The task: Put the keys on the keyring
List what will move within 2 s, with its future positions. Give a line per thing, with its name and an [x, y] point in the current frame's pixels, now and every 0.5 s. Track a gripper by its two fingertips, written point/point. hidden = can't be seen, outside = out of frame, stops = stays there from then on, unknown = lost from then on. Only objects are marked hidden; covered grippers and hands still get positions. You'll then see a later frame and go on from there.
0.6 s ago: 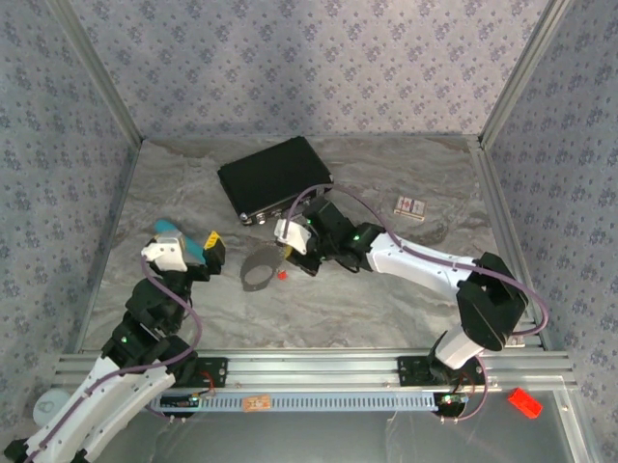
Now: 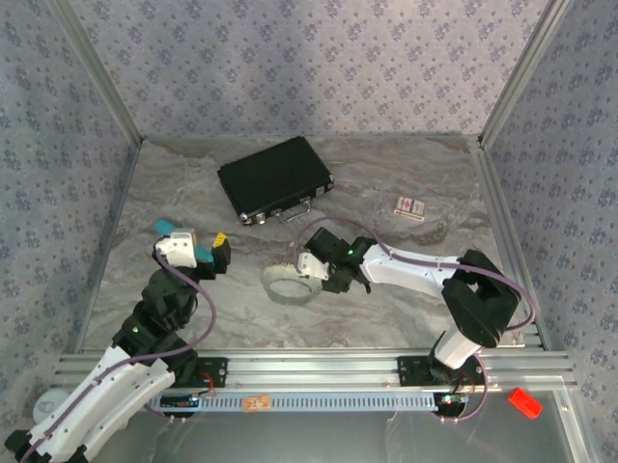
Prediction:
robot's left gripper: [180, 234]/[220, 234] [175, 235]/[215, 234] [167, 229]/[203, 226] [170, 227]/[204, 224] [168, 223]/[202, 217]
robot's right gripper: [331, 279]/[333, 271] [367, 225]/[380, 213] [423, 228]/[437, 227] [412, 224]/[427, 222] [412, 223]/[427, 222]

